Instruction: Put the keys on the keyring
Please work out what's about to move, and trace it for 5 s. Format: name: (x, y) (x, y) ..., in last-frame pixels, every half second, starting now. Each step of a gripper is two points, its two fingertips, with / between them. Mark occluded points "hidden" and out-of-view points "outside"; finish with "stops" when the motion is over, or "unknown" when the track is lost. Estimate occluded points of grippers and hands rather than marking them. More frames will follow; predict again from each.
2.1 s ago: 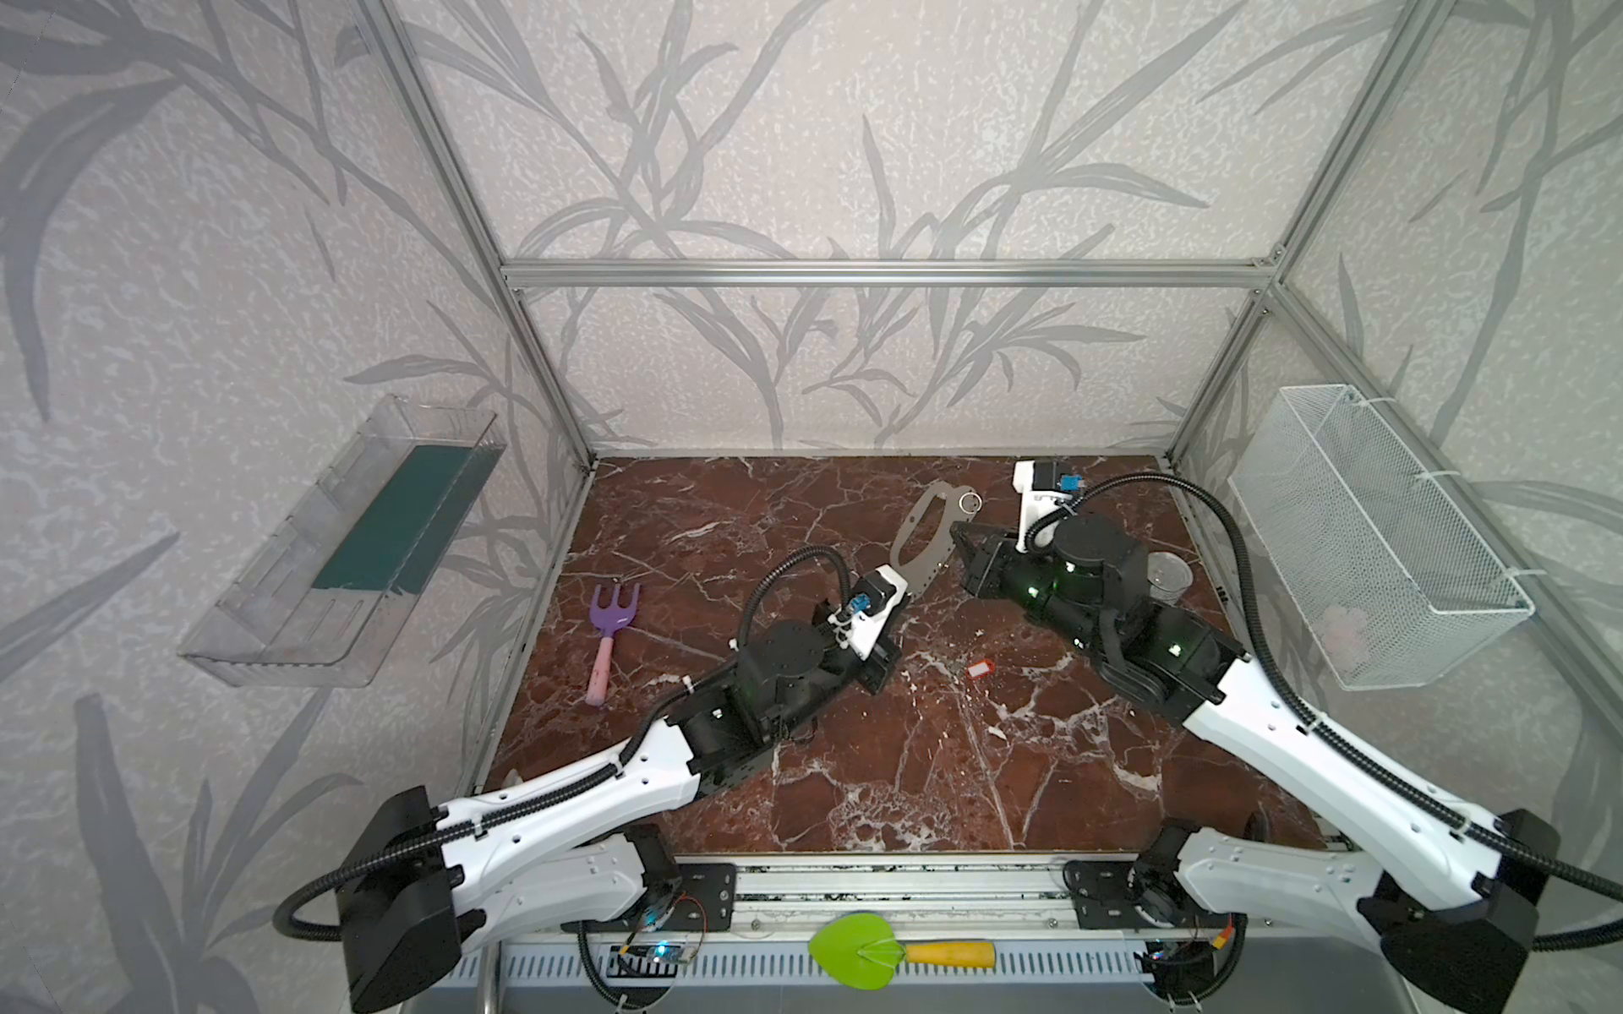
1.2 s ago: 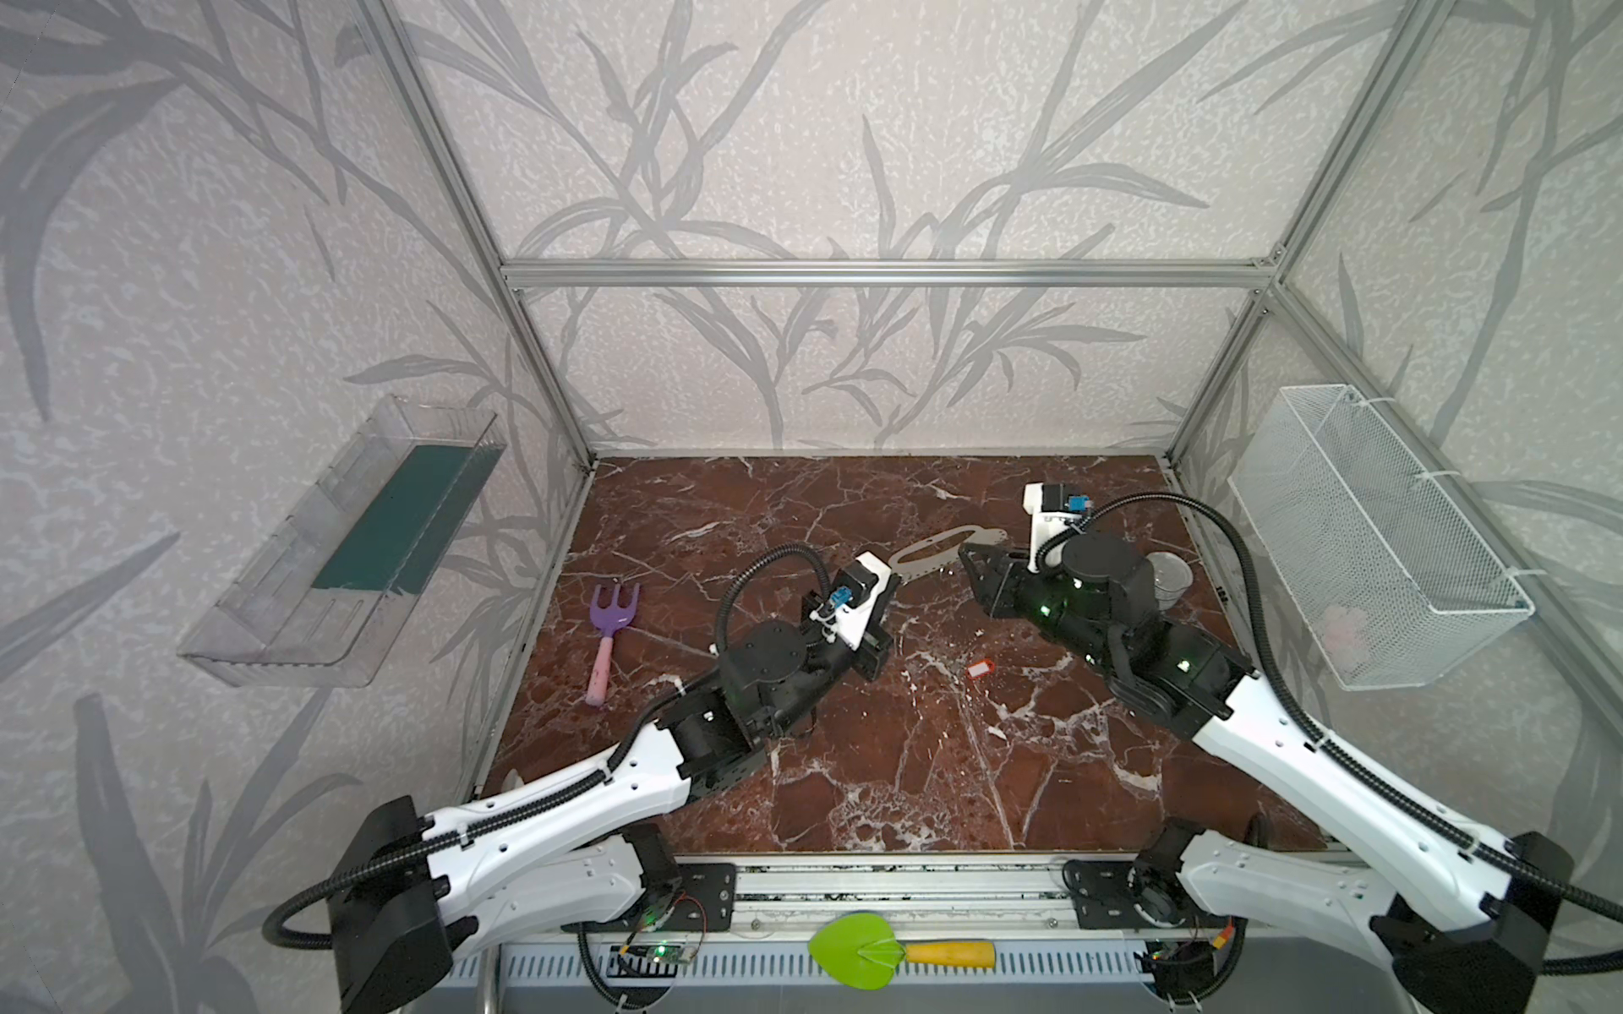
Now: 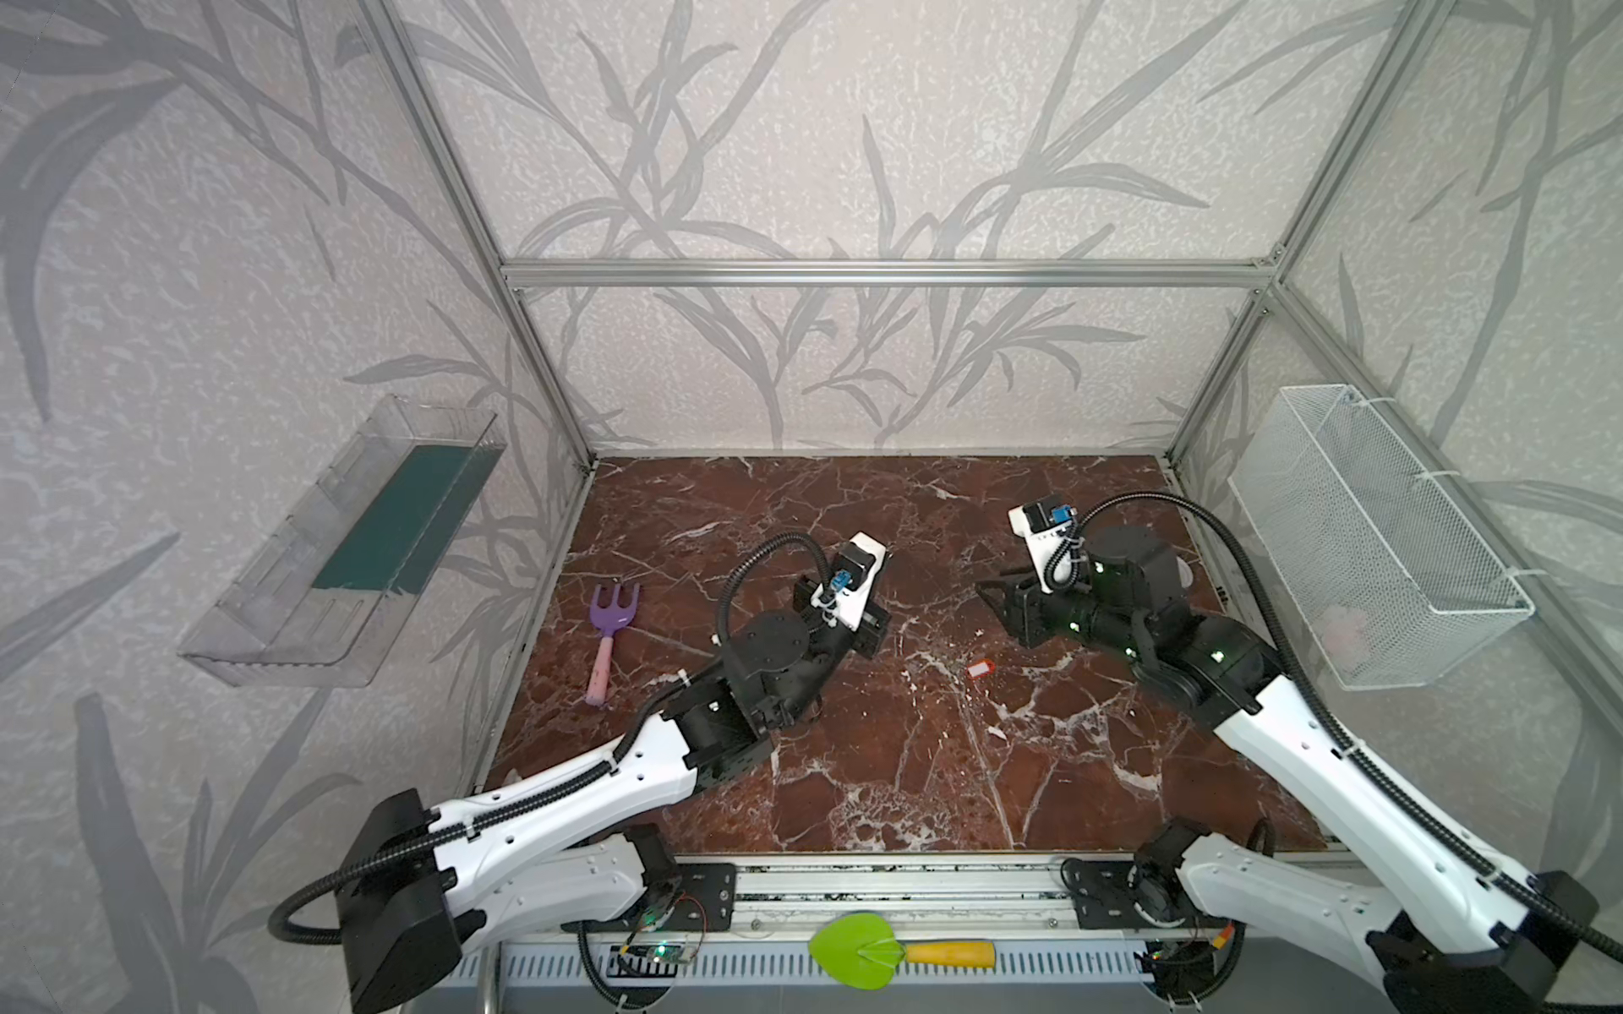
flat metal keyring holder with rings: (900, 568) (896, 569) (890, 569) (882, 569) (877, 572) (887, 590) (894, 599) (907, 611) (914, 616) stops
key with red tag: (976, 669) (976, 669) (976, 669) hidden hidden hidden (951, 603) (935, 607) (926, 605) (926, 602) (931, 593)
left gripper: (882, 563)/(888, 568) (879, 563)/(884, 568) (873, 562)/(878, 567) (864, 561)/(869, 566) (860, 563)/(865, 568) (873, 568)/(878, 573) (887, 574)/(892, 579) (903, 582)/(908, 587) (912, 586)/(917, 591) stops
right gripper: (979, 586)/(976, 591) (982, 635)/(978, 646) (978, 663)/(974, 679) (967, 664)/(964, 678) (964, 667)/(961, 675) (973, 604)/(970, 609) (956, 581)/(953, 586) (934, 587)/(931, 592) (927, 586)/(925, 591) (930, 580)/(927, 585) (936, 573)/(934, 578)

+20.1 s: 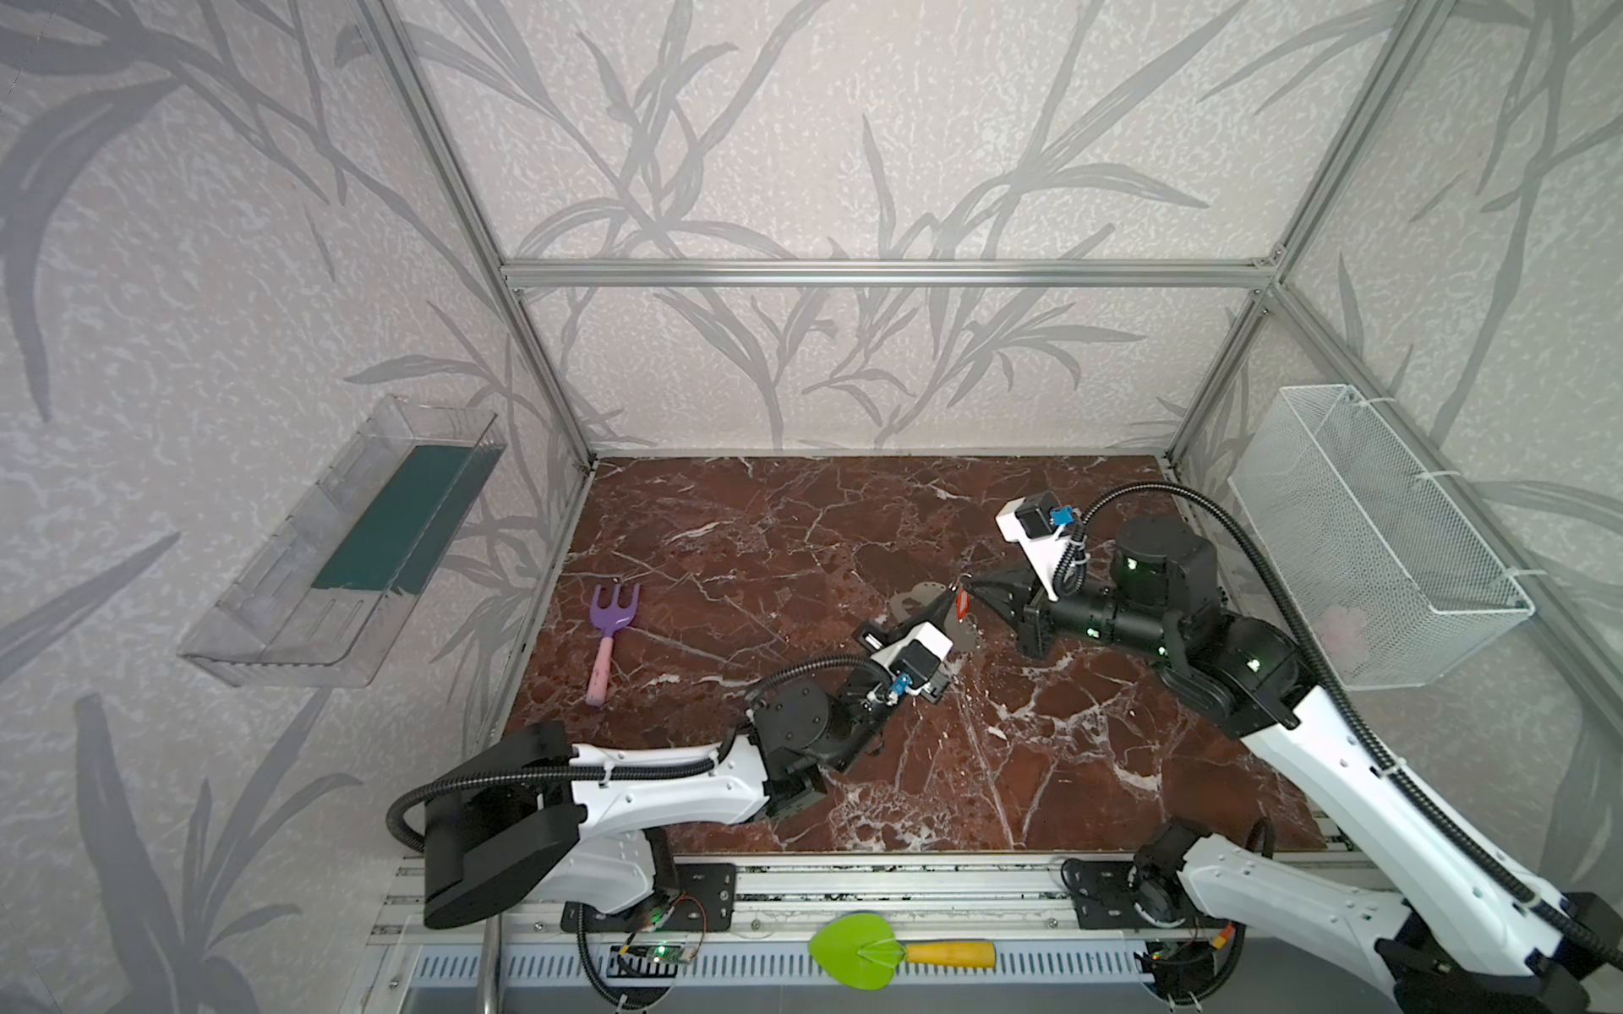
flat metal keyring holder with rings: (941, 619) (942, 620) (940, 622) (930, 620) (871, 606) (881, 627) (895, 636) (896, 635) (892, 641) stops
key with red tag: (961, 601) (963, 601) (962, 602) (959, 607) (952, 604) (929, 616) (921, 616) (921, 622) (933, 645) (940, 659) (943, 667)
left gripper: (948, 588)/(954, 593) (947, 590)/(952, 595) (943, 591)/(948, 596) (927, 581)/(932, 586) (878, 562)/(884, 567) (889, 586)/(894, 591) (903, 596)/(908, 601) (902, 597)/(906, 602) (897, 600)/(900, 605) stops
right gripper: (966, 581)/(964, 586) (966, 579)/(964, 584) (965, 579)/(962, 584) (962, 585)/(959, 590) (955, 588)/(952, 593) (930, 597)/(927, 602) (921, 596)/(918, 601) (923, 602)/(921, 607) (934, 627)/(932, 632) (940, 642)/(938, 648) (943, 652)/(941, 660)

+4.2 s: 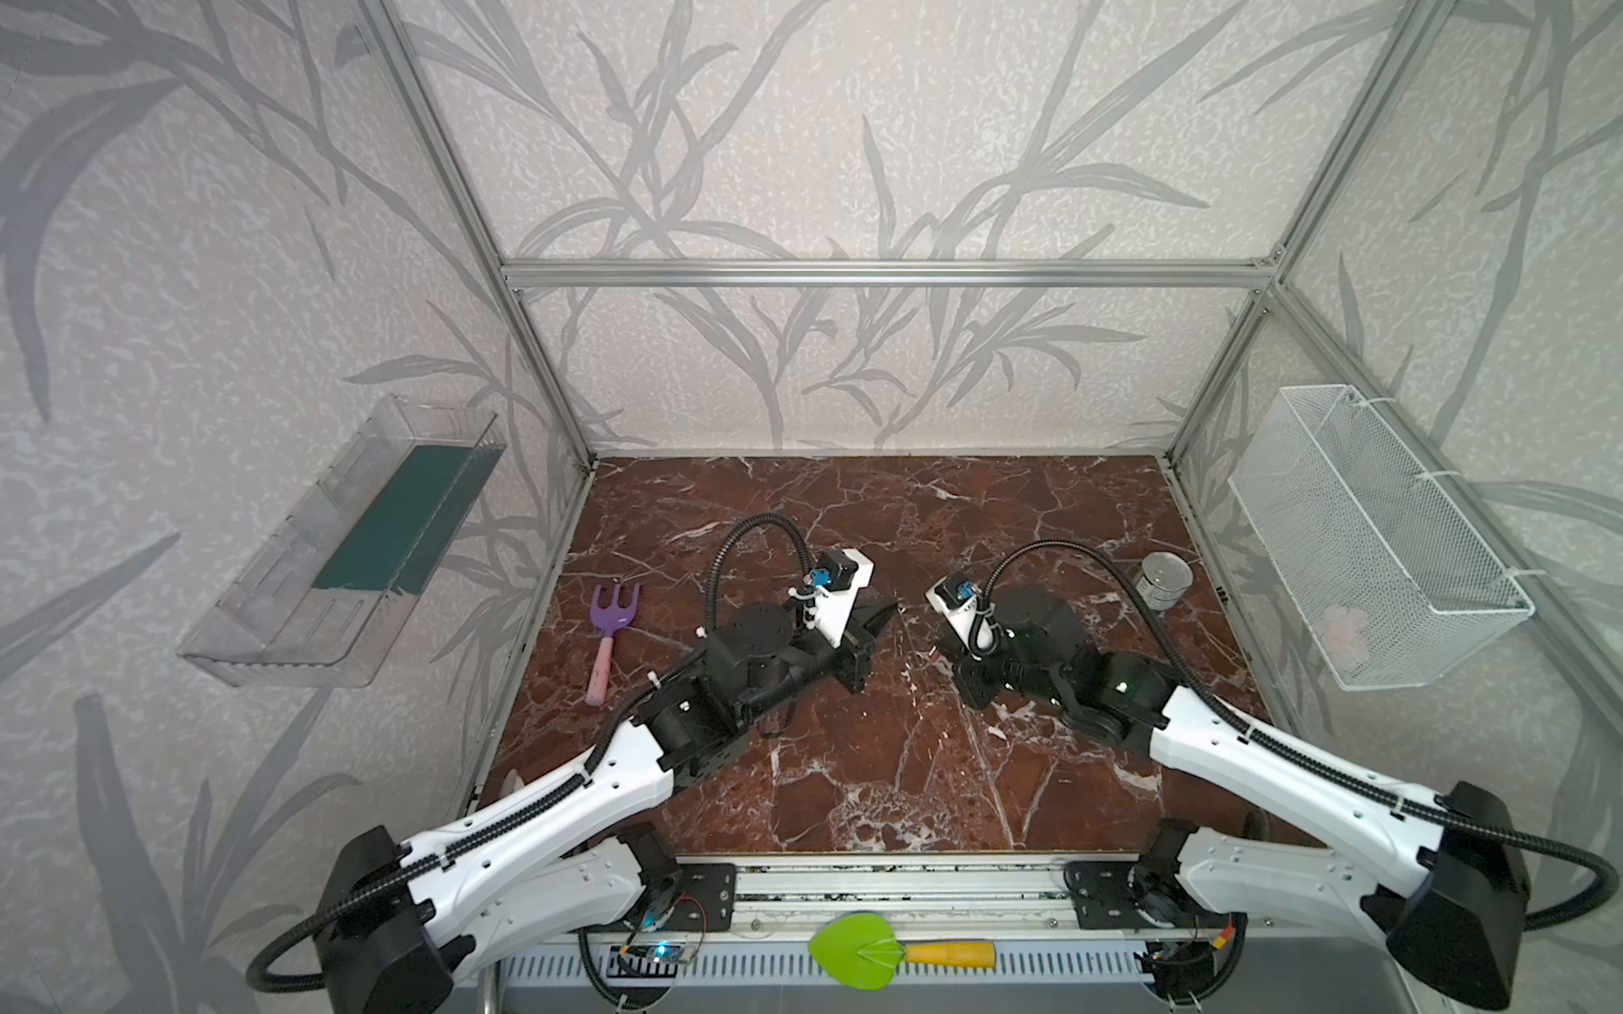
left gripper: (895, 601)/(898, 606) (890, 604)/(893, 609) (885, 607)/(888, 612) (882, 609)/(885, 614) (890, 614)/(892, 619) (904, 621)/(907, 626) stops

